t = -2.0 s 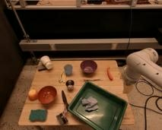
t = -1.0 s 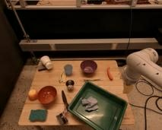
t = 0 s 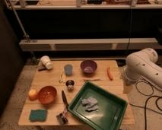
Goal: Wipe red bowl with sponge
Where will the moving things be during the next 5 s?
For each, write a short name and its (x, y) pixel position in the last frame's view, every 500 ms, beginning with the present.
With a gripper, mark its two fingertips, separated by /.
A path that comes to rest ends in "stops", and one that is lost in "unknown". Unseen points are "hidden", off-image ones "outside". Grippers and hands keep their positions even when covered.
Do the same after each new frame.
robot's right gripper: (124, 92)/(120, 77) (115, 93)/(107, 78) (98, 98)/(87, 84) (87, 101)/(73, 90) (87, 101)/(73, 90) (76, 95)/(59, 87) (56, 102)/(38, 97) (49, 110)/(34, 102) (48, 112)/(36, 104) (47, 115)/(34, 105) (45, 115)/(29, 104)

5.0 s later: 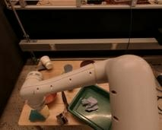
green sponge: (38, 115) (38, 115) (38, 115) (38, 115) (38, 115) (38, 115) (34, 115) (26, 111) (34, 92) (39, 84) (40, 83)
robot's right gripper: (45, 115)/(29, 104) (43, 118)/(29, 107) (43, 117)/(29, 106) (45, 118)/(31, 107) (45, 119)/(31, 109) (42, 118)/(33, 112) (35, 114)/(34, 113) (27, 108)/(26, 108) (33, 89)/(32, 88) (42, 81)/(41, 80) (42, 81)/(41, 80)

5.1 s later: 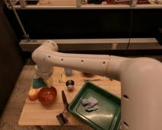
green sponge: (40, 82) (44, 81) (45, 83) (44, 86) (43, 88) (40, 93) (42, 97) (46, 96) (50, 91) (46, 89) (41, 91)
robot's right gripper: (42, 81)/(42, 80) (46, 79)/(45, 78) (46, 82)/(45, 81) (46, 86)/(46, 85) (44, 87)/(43, 86) (41, 91)/(40, 90) (43, 94)/(42, 94) (48, 94)/(47, 93) (51, 89)/(50, 88) (47, 87)/(46, 86) (41, 88)/(40, 88)

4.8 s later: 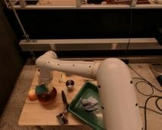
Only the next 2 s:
green sponge: (43, 89) (38, 94) (44, 98) (46, 94) (48, 90)
robot's right gripper: (43, 87)/(43, 86) (40, 92)/(39, 92) (44, 95)/(43, 95) (50, 92)/(49, 91) (48, 88)/(47, 88)

